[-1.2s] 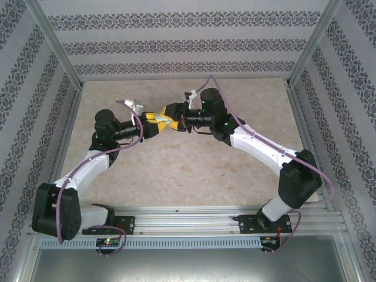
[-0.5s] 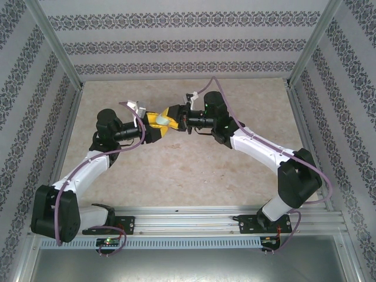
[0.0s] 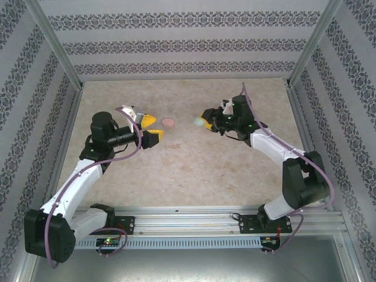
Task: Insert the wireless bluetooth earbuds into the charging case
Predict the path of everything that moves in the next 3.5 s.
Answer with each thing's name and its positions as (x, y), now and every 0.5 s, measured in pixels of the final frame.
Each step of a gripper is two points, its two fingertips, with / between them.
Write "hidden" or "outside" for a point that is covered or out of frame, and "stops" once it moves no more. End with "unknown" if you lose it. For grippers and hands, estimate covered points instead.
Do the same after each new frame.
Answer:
mint green charging case: (200, 122) (216, 123) stops
robot's left gripper: (156, 120)/(163, 131) (152, 121)/(161, 132) (152, 122)/(161, 132) (140, 113)/(156, 126) (104, 123)/(124, 125) (95, 134)/(115, 131) (99, 136)/(119, 133) (108, 132)/(128, 134)
robot's right gripper: (200, 117)/(202, 121) (213, 121)/(216, 125) (215, 121)/(219, 126) (219, 116)/(233, 125) (240, 120)/(260, 124) (246, 132)/(266, 134) (246, 128)/(266, 130) (246, 128)/(266, 129)

